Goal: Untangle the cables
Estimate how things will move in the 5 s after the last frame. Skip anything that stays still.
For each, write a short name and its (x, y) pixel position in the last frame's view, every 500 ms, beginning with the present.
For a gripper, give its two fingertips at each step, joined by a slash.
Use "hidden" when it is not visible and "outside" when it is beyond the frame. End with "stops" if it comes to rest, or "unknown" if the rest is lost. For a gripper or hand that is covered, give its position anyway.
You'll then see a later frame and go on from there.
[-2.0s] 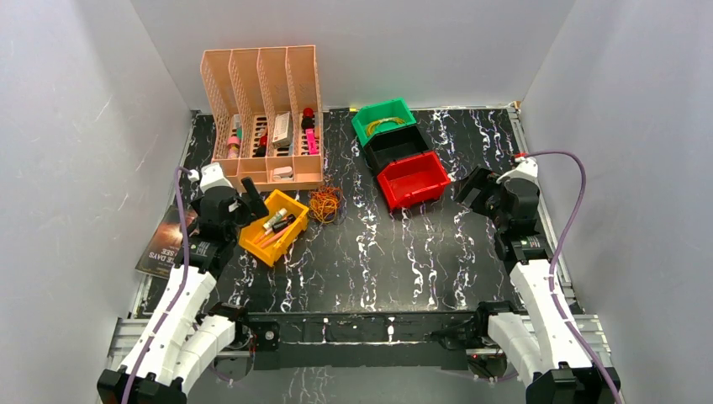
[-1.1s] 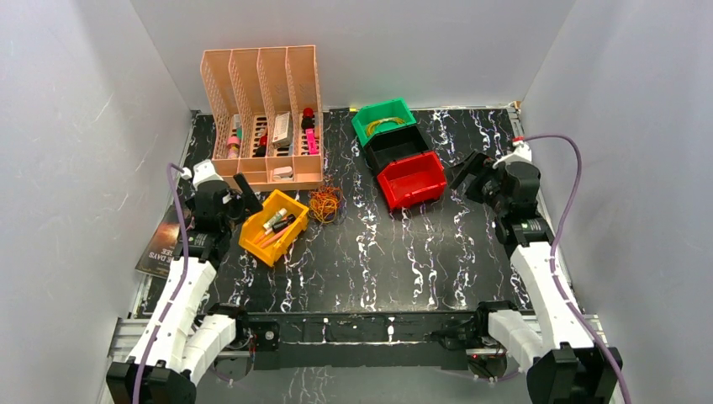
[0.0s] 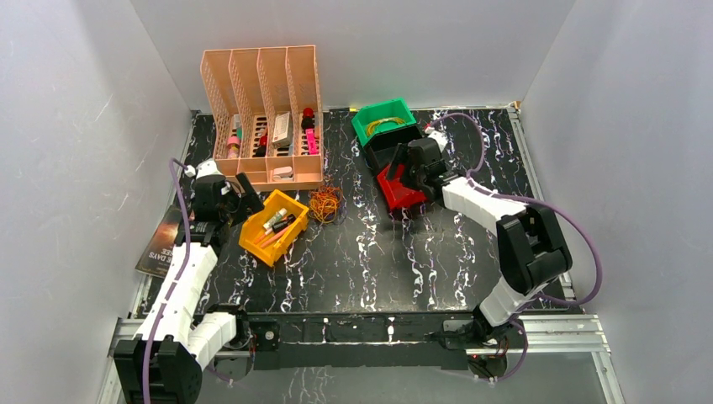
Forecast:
green bin: (383, 122) (383, 126) (382, 133) (381, 139) (380, 145) (379, 157) (378, 170) (378, 176) stops
black bin: (396, 150) (403, 150) (411, 152) (413, 156) (416, 159) (417, 168) (418, 176) stops
red bin: (411, 182) (427, 178) (445, 174) (450, 175) (455, 176) (457, 179) (460, 183) stops
coiled yellow cable: (384, 127) (384, 131) (383, 137) (382, 142) (381, 147) (379, 159) (377, 171) (377, 177) stops
robot's left gripper: (227, 215)/(257, 199) (228, 214)/(258, 199) (228, 214)/(258, 199) (228, 215)/(258, 199) (229, 215)/(258, 199) (229, 213)/(259, 198) (233, 209)/(262, 194) (240, 195)/(270, 185) (228, 203)/(260, 191) stops
robot's right gripper: (389, 173)/(415, 182) (430, 158)/(454, 170) (431, 147)/(455, 159) (421, 158)/(438, 164) (429, 164)/(439, 165) (434, 178)/(441, 179) (431, 174)/(456, 176) (374, 178)/(399, 179) (315, 198)/(341, 197) (307, 199)/(333, 195) (316, 204)/(334, 200)

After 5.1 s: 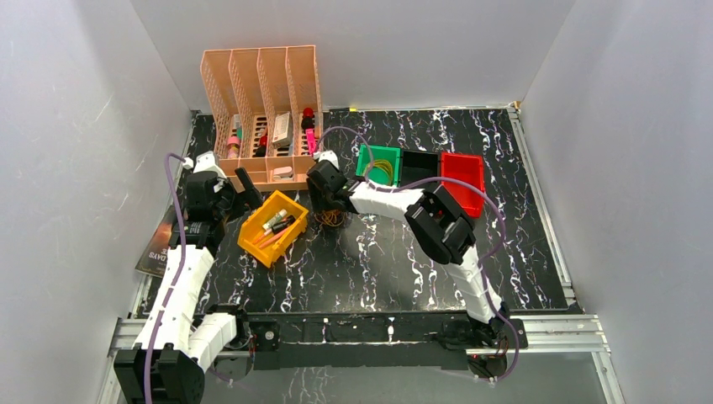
yellow cable: (328, 211) (346, 242) (349, 248) (348, 247) (348, 247) (348, 247) (348, 247) (347, 245) (347, 241) (348, 234) (349, 230)
yellow cable: (328, 211) (346, 243) (348, 250) (346, 249) (346, 249) (346, 249) (346, 249) (346, 248) (346, 244) (347, 237) (348, 233)
orange cable: (328, 209) (346, 240) (348, 246) (346, 244) (346, 244) (346, 244) (346, 244) (346, 244) (346, 240) (347, 235) (348, 232)
purple cable: (330, 212) (347, 243) (350, 250) (349, 249) (349, 249) (349, 249) (349, 249) (348, 248) (348, 246) (348, 243) (350, 237)
robot's left gripper: (227, 206)/(258, 193) (232, 205)/(263, 192) (242, 202)/(271, 191) (290, 204)/(321, 205) (303, 206)/(333, 208) (303, 208)/(332, 210) (302, 207)/(332, 210) (295, 205)/(326, 207) (299, 199)/(328, 205) (307, 198)/(333, 209) (309, 198)/(336, 208)
robot's right gripper: (317, 206)/(333, 202) (331, 239)/(346, 233) (334, 237)/(359, 225) (360, 243)/(384, 231) (367, 242)/(379, 235) (360, 246)/(367, 241) (360, 243)/(364, 240) (361, 238)/(361, 238) (360, 230)/(360, 230) (363, 216)/(363, 216) (366, 208)/(366, 208)

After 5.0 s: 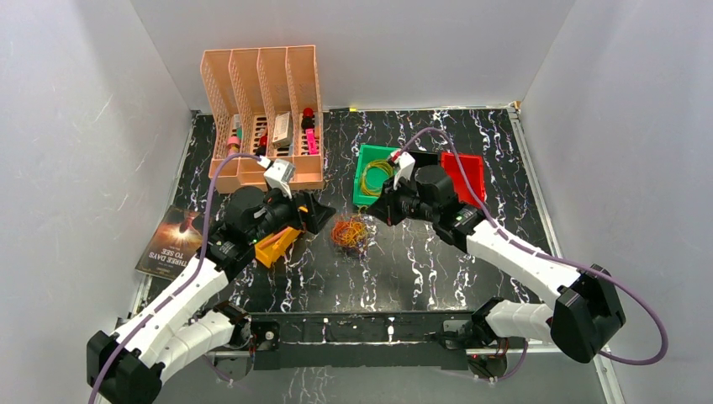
yellow cable: (350, 230) (350, 227) (350, 225) (341, 230) (339, 234) (340, 229) (343, 197) (350, 173) (373, 151) (412, 123) (479, 113)
yellow cable: (349, 233) (349, 231) (350, 232) (341, 241) (338, 247) (338, 247) (342, 228) stops
orange cable: (349, 232) (349, 230) (350, 231) (341, 240) (341, 245) (344, 245) (347, 228) (344, 227) (348, 227) stops
robot's left gripper: (309, 198)/(336, 209) (315, 196)/(340, 208) (331, 192)/(351, 209) (330, 199)/(349, 216) (343, 212)/(358, 226) (342, 226)/(355, 233) (338, 233)/(353, 239) (333, 240)/(350, 245) (328, 240)/(342, 243) stops
robot's right gripper: (367, 209)/(367, 209) (363, 193)/(363, 193) (352, 193)/(352, 193) (340, 195)/(340, 195) (338, 199)/(338, 199) (342, 193)/(342, 193) (353, 161)/(353, 161) (371, 129)/(371, 129) (399, 103)/(399, 103) (456, 67)/(456, 67) (556, 44)/(556, 44)

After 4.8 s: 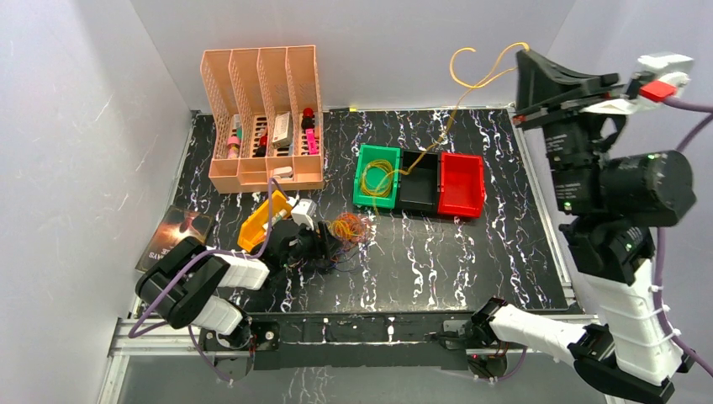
yellow cable: (448, 114) (550, 112) (465, 132) (395, 136) (379, 138) (383, 143) (382, 159) (381, 174) stops
robot's left gripper: (327, 239)/(341, 241) (329, 237)/(342, 239) (324, 239)/(339, 242) (318, 243)/(333, 246) (312, 248)/(334, 250) (310, 244)/(335, 244) stops
robot's right gripper: (521, 47)/(521, 47) (599, 48)/(599, 48) (512, 50)/(512, 50) (399, 76)/(399, 76) (385, 76)/(385, 76) (390, 88)/(390, 88) (379, 120)/(379, 120) (384, 152)/(384, 152) (382, 159)/(382, 159) (379, 153)/(387, 151) (385, 160)/(393, 158)

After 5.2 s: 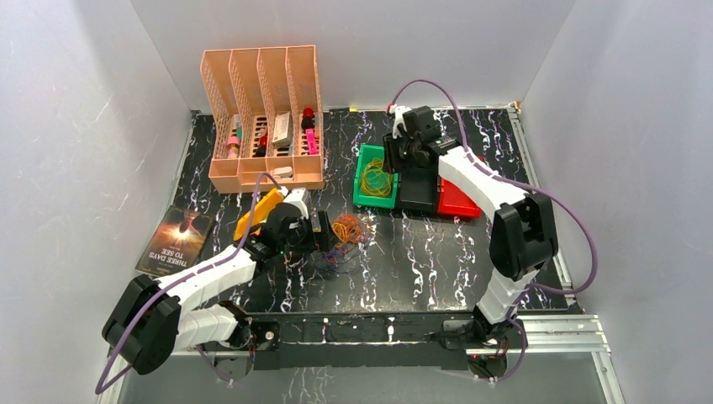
robot's left gripper: (310, 240)/(338, 239) (310, 240)/(338, 239) (309, 240)/(337, 239) (309, 234)/(338, 234) (301, 227)/(323, 222) (300, 222)/(322, 217) (315, 224)/(327, 222) (321, 224)/(323, 224) (313, 213)/(324, 212) (318, 227)/(331, 228) (320, 224)/(323, 224)
robot's right gripper: (383, 169)/(391, 167) (385, 182)/(390, 181) (377, 174)/(377, 174) (375, 172)/(380, 171) (383, 167)/(392, 164) (387, 182)/(396, 179) (388, 190)/(396, 187) (389, 193)/(397, 190) (388, 195)/(397, 192) stops

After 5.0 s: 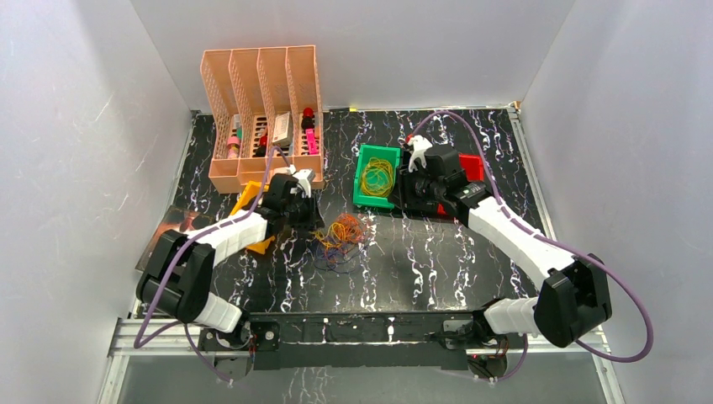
yellow cable: (331, 235) (331, 227) (334, 212) (331, 205) (330, 199) (334, 196) (332, 178) (323, 141) (331, 142) (338, 147) (368, 154)
robot's left gripper: (320, 224)/(323, 225) (319, 212)/(321, 212) (326, 187)/(327, 187) (328, 188)/(329, 188) (329, 182)/(330, 182) (316, 147)/(318, 147) (315, 120)/(316, 120) (313, 73)/(314, 73) (320, 77)/(322, 77) (342, 90)/(344, 90) (372, 102)/(373, 103)
robot's right gripper: (388, 198)/(396, 196) (384, 202)/(393, 199) (356, 214)/(367, 203) (323, 216)/(335, 194) (314, 203)/(319, 194) (331, 236)/(335, 232) (344, 249)/(347, 245) (348, 256)/(352, 252) (350, 237)/(360, 226) (387, 223)/(406, 215) (418, 218)/(439, 217)

